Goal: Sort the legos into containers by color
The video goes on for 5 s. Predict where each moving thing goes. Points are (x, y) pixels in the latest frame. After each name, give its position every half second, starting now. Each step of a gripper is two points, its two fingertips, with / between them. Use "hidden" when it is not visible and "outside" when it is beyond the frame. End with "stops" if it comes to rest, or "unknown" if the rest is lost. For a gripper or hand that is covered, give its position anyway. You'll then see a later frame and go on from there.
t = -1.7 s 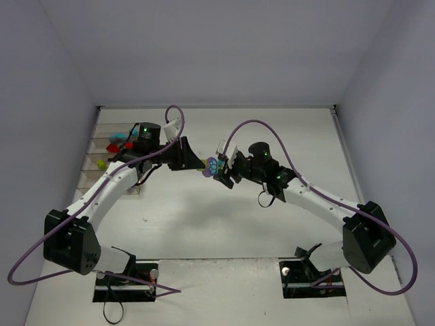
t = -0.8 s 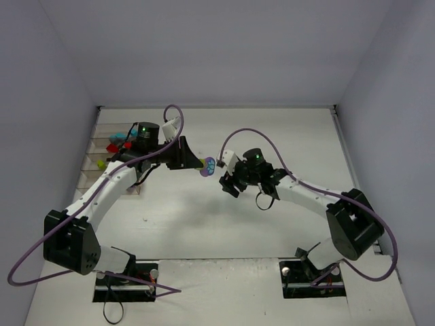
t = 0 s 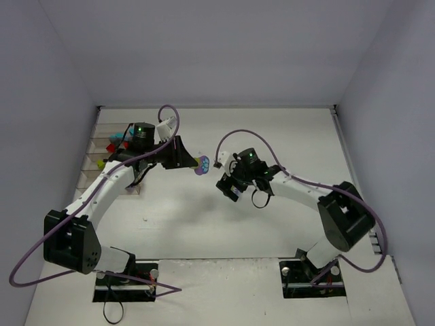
lime green lego brick: (194, 163) (197, 163) (199, 164) (200, 166) (201, 167) (165, 157) (126, 152) (116, 161) hidden (109, 165) (109, 165)
purple lego with paw print: (202, 165) (204, 166) (206, 169) (206, 169) (214, 176) hidden hidden hidden (224, 177) (219, 170) (218, 169)
robot's left gripper: (192, 164)/(197, 164) (194, 166)/(199, 165) (197, 166)/(201, 166) (198, 167)/(203, 167) (199, 169)/(204, 169) (176, 155)/(182, 153) (120, 156)/(126, 152) (114, 162)/(125, 155) (147, 148)/(160, 142) (203, 167)/(214, 168) (211, 170)/(221, 170)
robot's right gripper: (224, 194)/(234, 175) (214, 183)/(222, 158) (205, 184)/(209, 159) (204, 177)/(207, 161) (206, 180)/(210, 164) (228, 190)/(234, 175) (228, 186)/(234, 171) (227, 186)/(234, 171) (222, 184)/(227, 168) (214, 177)/(219, 161) (214, 178)/(218, 162)

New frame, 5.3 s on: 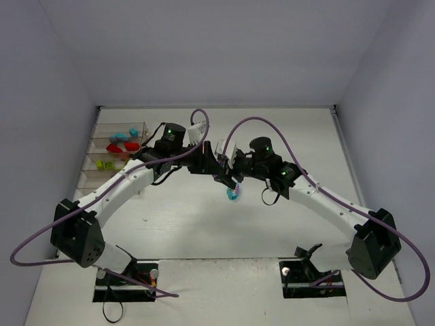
purple lego with paw print: (218, 169) (202, 164) hidden hidden hidden (89, 183) (89, 183) (89, 183) hidden hidden hidden
robot's left gripper: (218, 171)/(223, 171) (197, 166)/(203, 165) (128, 165)/(132, 158) (103, 182)/(106, 174) (102, 186)/(107, 169) (167, 158)/(183, 149) (225, 178)/(243, 177) (221, 192)/(238, 192) (227, 190)/(234, 190) (173, 144)/(179, 139) (121, 127)/(124, 121)
robot's right gripper: (214, 178)/(219, 162) (215, 178)/(227, 155) (242, 156)/(266, 151) (251, 159)/(274, 158) (250, 160)/(274, 159) (251, 160)/(274, 159) (260, 159)/(285, 161) (272, 160)/(297, 165) (273, 161)/(298, 166) (269, 164)/(294, 169) (267, 165)/(291, 170)

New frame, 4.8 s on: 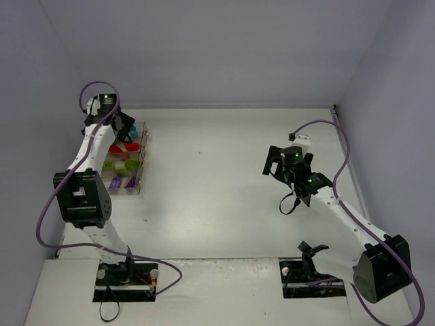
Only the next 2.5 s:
robot's left gripper: (129, 131)/(133, 125) (119, 128)/(121, 122) (116, 131)/(121, 117) (105, 115)/(119, 102) (94, 158)/(118, 149) (92, 183)/(118, 176)
robot's right gripper: (268, 165)/(292, 170) (266, 164)/(291, 169) (266, 164)/(290, 169) (273, 148)/(300, 153) (286, 140)/(316, 143) (304, 144)/(337, 147)

